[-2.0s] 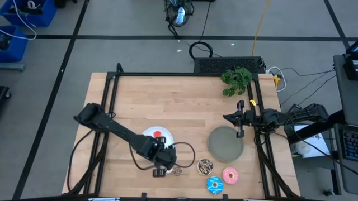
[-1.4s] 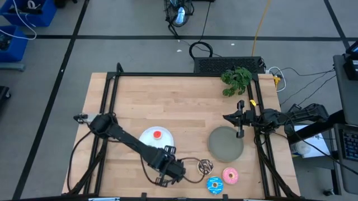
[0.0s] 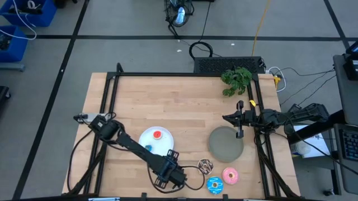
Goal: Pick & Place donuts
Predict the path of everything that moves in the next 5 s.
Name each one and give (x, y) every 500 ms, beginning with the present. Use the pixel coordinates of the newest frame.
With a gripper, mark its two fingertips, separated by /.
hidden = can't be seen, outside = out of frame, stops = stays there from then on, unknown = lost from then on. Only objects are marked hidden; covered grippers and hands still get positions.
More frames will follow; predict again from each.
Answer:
robot's left gripper: (172, 163)/(167, 174) (171, 163)/(167, 174) (170, 166)/(168, 172) (169, 165)/(167, 170) (160, 153)/(160, 160) (160, 150)/(160, 157) (160, 150)/(160, 157) (161, 148)/(161, 156) (163, 147)/(163, 154) (161, 148)/(161, 155) (159, 149)/(159, 154)

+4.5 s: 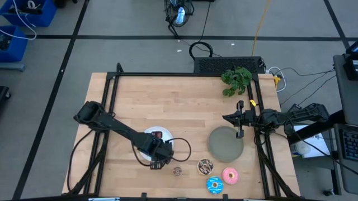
robot's left gripper: (161, 148)/(161, 155) (159, 149)/(159, 154) (158, 148)/(159, 155) (162, 144)/(161, 158) (171, 153)/(170, 165) (165, 162)/(165, 163) (174, 174)/(174, 174) (182, 173)/(182, 174) (184, 167)/(181, 174) (183, 166)/(178, 180) (183, 166)/(178, 180)

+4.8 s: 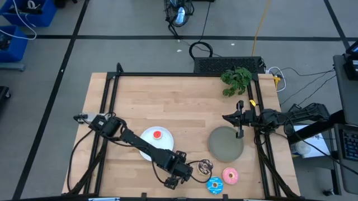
robot's left gripper: (183, 166)/(178, 180) (182, 167)/(178, 179) (182, 170)/(180, 176) (173, 153)/(172, 160) (164, 142)/(164, 149) (164, 142)/(164, 148) (165, 140)/(165, 147) (167, 139)/(167, 145) stops

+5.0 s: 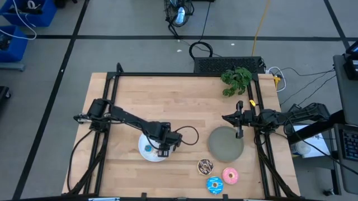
robot's left gripper: (168, 139)/(168, 146) (168, 136)/(166, 148) (151, 132)/(151, 137) (146, 123)/(146, 123) (145, 121)/(145, 121) (145, 118)/(145, 118) (144, 116)/(145, 117) stops

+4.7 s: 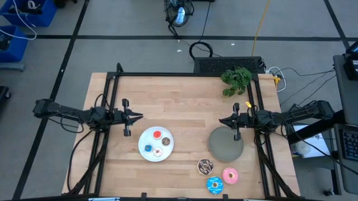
large pink donut: (230, 175) (230, 175) (230, 175) (230, 175) (230, 175) (230, 175) (230, 175) (230, 175) (231, 174) (229, 166) (225, 151)
robot's right gripper: (219, 120)/(219, 120) (219, 123)/(219, 123) (219, 129)/(219, 129) (216, 150)/(216, 150) (229, 172)/(229, 172) (231, 175)/(232, 172) (234, 179)/(237, 172) (230, 178)/(234, 171) (233, 177)/(235, 173) (234, 176)/(234, 175) (229, 152)/(229, 152)

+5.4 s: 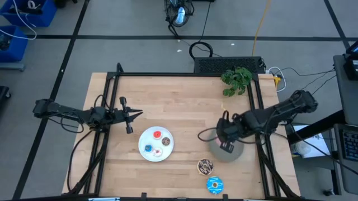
robot's right gripper: (225, 136)/(225, 136) (223, 134)/(223, 133) (225, 139)/(225, 138) (223, 139)/(224, 139) (222, 140)/(222, 140) (220, 138)/(220, 138) (223, 139)/(223, 139) (224, 139)/(225, 138) (222, 140)/(225, 133) (218, 140)/(220, 134) (213, 148)/(213, 148)

